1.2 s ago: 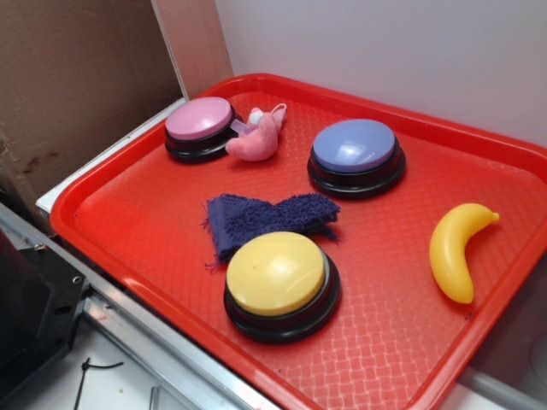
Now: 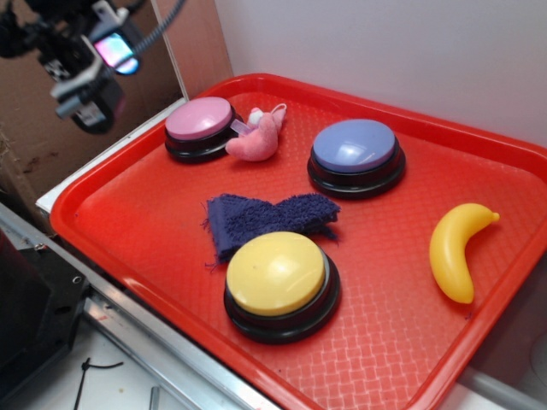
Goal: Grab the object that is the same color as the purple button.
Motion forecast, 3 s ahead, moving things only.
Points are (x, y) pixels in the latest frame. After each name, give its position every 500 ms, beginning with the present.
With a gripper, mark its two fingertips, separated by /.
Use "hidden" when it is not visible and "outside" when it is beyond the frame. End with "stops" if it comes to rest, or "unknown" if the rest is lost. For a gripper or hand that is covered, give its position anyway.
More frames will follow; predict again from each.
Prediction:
dark purple cloth: (266, 221) (266, 221) (269, 221) (277, 220) (267, 203) (241, 167) (215, 131)
robot's right gripper: (147, 75)/(130, 118) (240, 139)/(205, 182) (268, 198)/(227, 241) (272, 212)/(238, 249) (260, 217)/(236, 243) (242, 208)/(229, 226) (195, 143)/(196, 154)

